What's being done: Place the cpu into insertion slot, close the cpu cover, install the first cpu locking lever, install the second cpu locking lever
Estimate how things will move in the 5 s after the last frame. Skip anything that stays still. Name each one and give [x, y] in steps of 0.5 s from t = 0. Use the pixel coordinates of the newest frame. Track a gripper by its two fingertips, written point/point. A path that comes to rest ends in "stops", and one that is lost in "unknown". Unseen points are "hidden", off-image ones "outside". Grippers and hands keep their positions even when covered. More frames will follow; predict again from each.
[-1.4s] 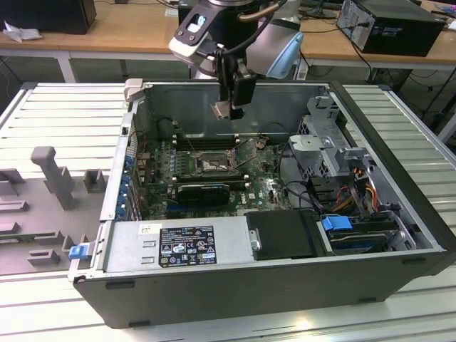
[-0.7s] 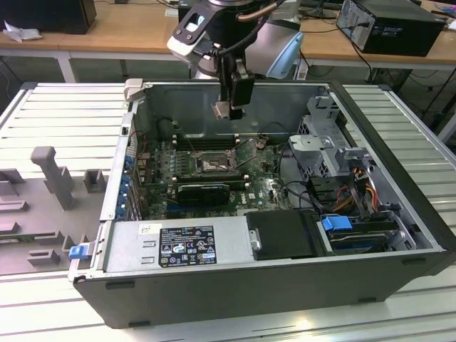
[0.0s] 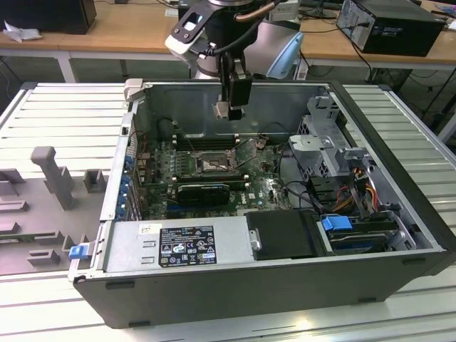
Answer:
square silver CPU chip: [229, 110] [229, 110] [229, 110] [229, 110] [229, 110] [229, 110] [229, 111] [229, 112] [228, 115] [227, 118] [226, 122]
gripper: [234, 128]/[228, 112] [234, 128]/[228, 112] [233, 128]/[229, 112] [233, 128]/[229, 113] [233, 129]/[230, 113] [232, 129]/[230, 113] [232, 130]/[231, 114] [230, 130]/[230, 114] [231, 133]/[228, 117] [230, 135]/[227, 119] [229, 140]/[226, 124]

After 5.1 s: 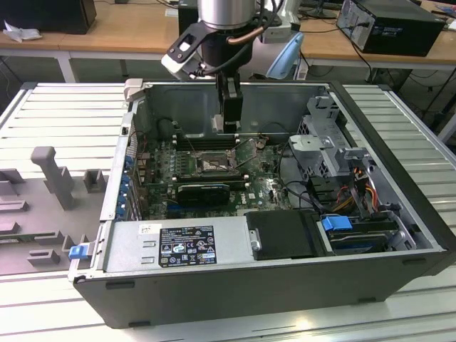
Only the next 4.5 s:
square silver CPU chip: [226, 123] [225, 128] [225, 132] [224, 134] [223, 138] [223, 142] [222, 148] [222, 151] [220, 154] [218, 157]
gripper: [229, 141]/[226, 125] [229, 145]/[226, 129] [228, 150]/[225, 134] [228, 152]/[224, 136] [227, 156]/[224, 140] [226, 160]/[224, 144] [225, 165]/[223, 150] [224, 169]/[222, 153] [222, 170]/[220, 155] [218, 173]/[216, 158]

